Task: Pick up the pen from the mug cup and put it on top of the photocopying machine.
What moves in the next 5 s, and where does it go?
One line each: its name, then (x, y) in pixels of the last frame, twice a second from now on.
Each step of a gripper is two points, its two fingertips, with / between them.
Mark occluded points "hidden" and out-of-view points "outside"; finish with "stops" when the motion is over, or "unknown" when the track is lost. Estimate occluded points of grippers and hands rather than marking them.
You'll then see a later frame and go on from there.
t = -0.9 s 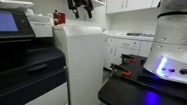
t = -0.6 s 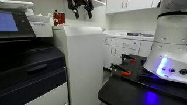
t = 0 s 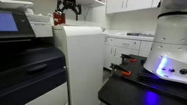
orange and black pen: (58, 17) (58, 17) (58, 17) (58, 17) (58, 17) (58, 17) (57, 17) (57, 16) (57, 12) (61, 6) (64, 14)
gripper: (76, 21)/(63, 19) (65, 12)/(52, 8) (64, 11)/(52, 7) (61, 13)/(53, 10) (59, 16)/(54, 15) (59, 16)/(55, 16) (59, 16)/(53, 15) (57, 16)/(53, 15) (56, 10)/(53, 10) (62, 6)/(59, 6) (69, 17)/(66, 18)

